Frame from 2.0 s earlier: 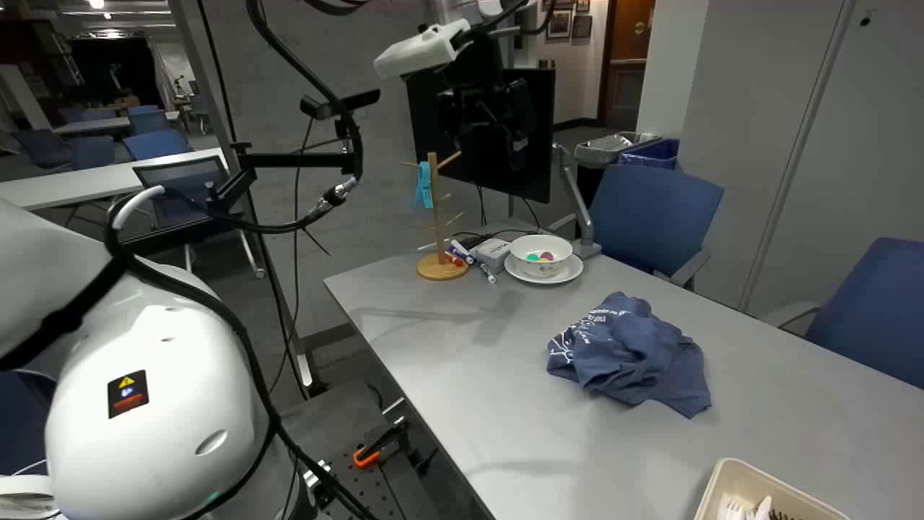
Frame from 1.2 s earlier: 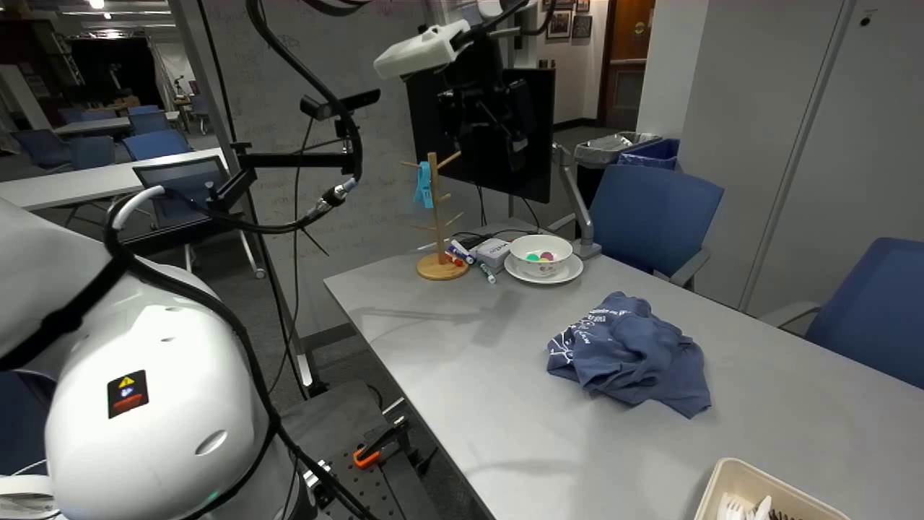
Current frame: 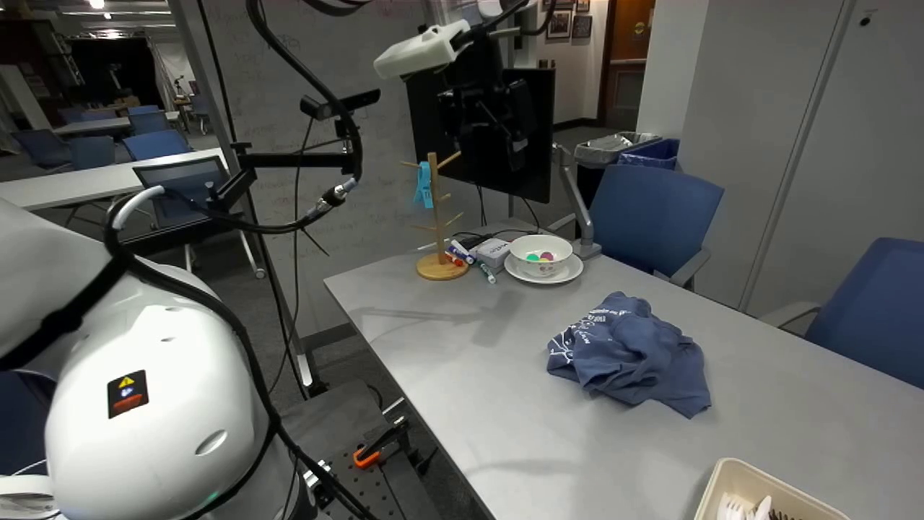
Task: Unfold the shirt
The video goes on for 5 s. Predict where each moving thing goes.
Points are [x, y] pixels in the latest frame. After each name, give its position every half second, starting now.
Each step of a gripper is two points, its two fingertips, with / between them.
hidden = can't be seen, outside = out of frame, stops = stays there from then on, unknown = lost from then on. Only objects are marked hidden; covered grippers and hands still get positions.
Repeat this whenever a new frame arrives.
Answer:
gripper: [520, 166]/[475, 164] [536, 182]/[490, 176] [589, 217]/[542, 204] [607, 218]/[560, 206] [608, 223]/[561, 211] [646, 271]/[592, 259] [658, 295]/[604, 282] [657, 301]/[602, 289] [662, 313]/[609, 306] [664, 321]/[613, 315] [673, 338]/[625, 330]

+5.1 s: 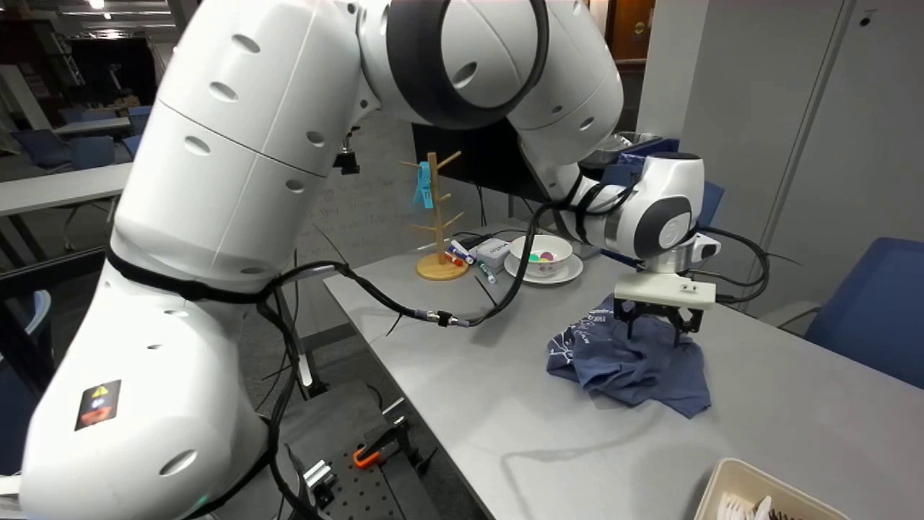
blue printed T-shirt: [631, 354] [631, 354] [625, 346] [619, 338] [597, 329] [576, 321] stops
gripper: [674, 345]/[632, 338] [660, 351]/[644, 347] [646, 324]/[644, 324] [609, 258]/[607, 258] [531, 238]/[528, 238] [505, 249]/[484, 247] [533, 257]/[498, 252] [538, 268]/[502, 261] [520, 267]/[485, 262] [516, 287]/[487, 284] [514, 287]/[506, 286]

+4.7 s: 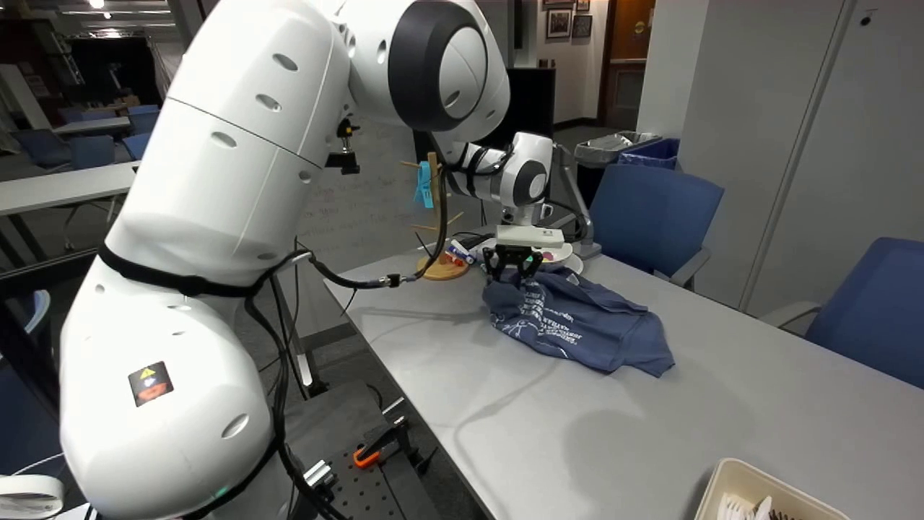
blue printed T-shirt: [576, 321] [572, 319] [560, 322] [528, 335] [508, 344] stops
gripper: [517, 291]/[497, 289] [510, 280]/[508, 280] [482, 276]/[480, 275] [438, 283]/[435, 281] [446, 293]/[420, 276] [493, 294]/[452, 279] [525, 301]/[490, 288] [530, 301]/[501, 288] [536, 320]/[510, 306] [540, 327]/[519, 315] [534, 327]/[527, 323]

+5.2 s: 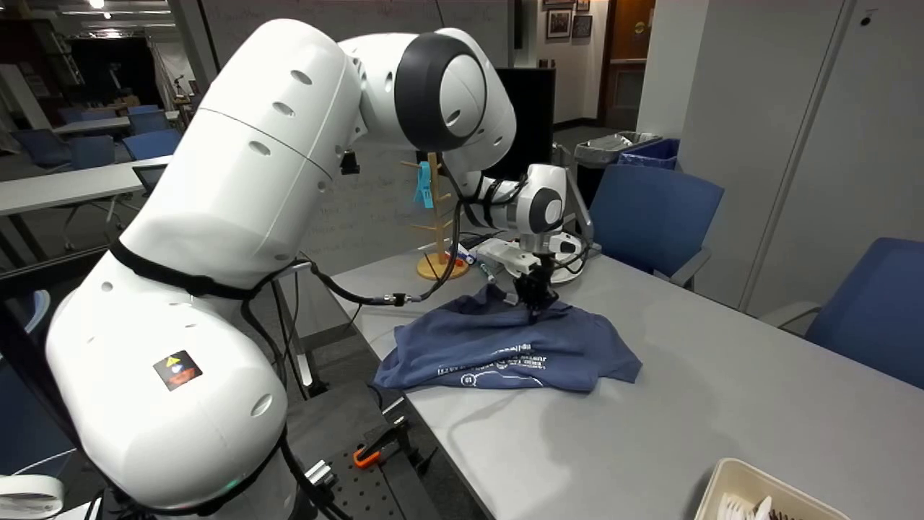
blue printed T-shirt: [508, 344] [527, 342] [533, 342] [539, 342] [544, 359] [546, 369] stops
gripper: [533, 323]/[531, 322] [564, 312]/[562, 311] [604, 296]/[602, 296] [601, 329]/[599, 329] [583, 382]/[572, 378] [589, 390]/[563, 377] [566, 358]/[545, 339] [562, 327]/[550, 310] [563, 328]/[551, 312] [559, 331]/[552, 315] [527, 337]/[533, 323]

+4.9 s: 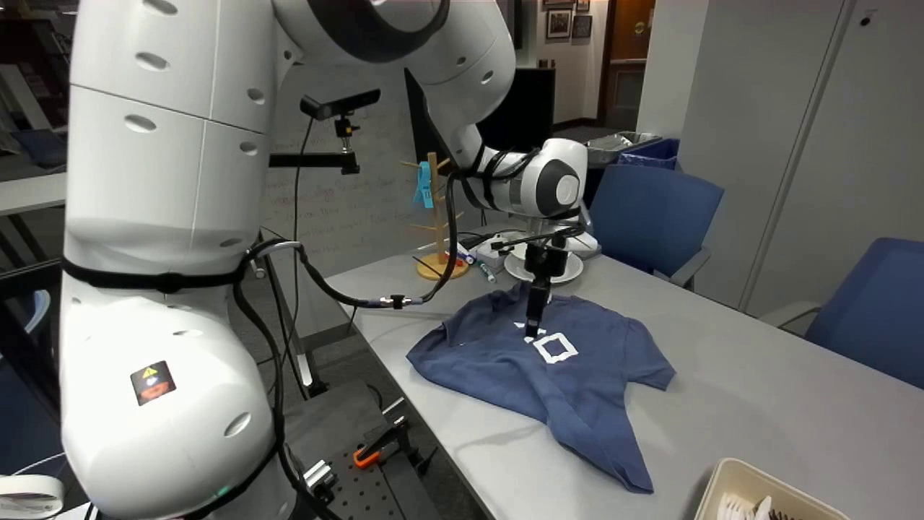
blue printed T-shirt: [546, 370] [546, 370] [546, 370] [546, 370] [546, 370] [552, 375] [563, 386] stops
gripper: [533, 336]/[538, 321] [525, 342]/[534, 331] [530, 354]/[536, 349] [532, 365]/[539, 360] [532, 365]/[534, 364] [542, 365]/[543, 365] [556, 380]/[557, 379] [561, 386]/[562, 385] [564, 388]/[565, 387] [562, 388]/[563, 387] [550, 388]/[554, 385]

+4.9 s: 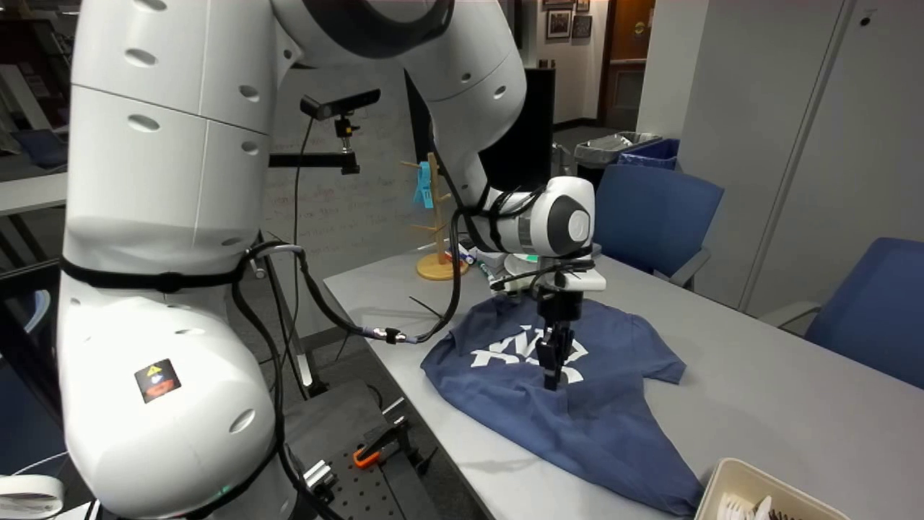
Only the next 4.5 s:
gripper: [552, 388]/[554, 386] [546, 388]/[558, 378] [546, 386]/[560, 373] [547, 387]/[559, 375] [547, 387]/[559, 372] [548, 382]/[560, 367] [538, 371]/[549, 358] [536, 386]/[545, 375] [540, 388]/[543, 384] [545, 392]/[546, 391]

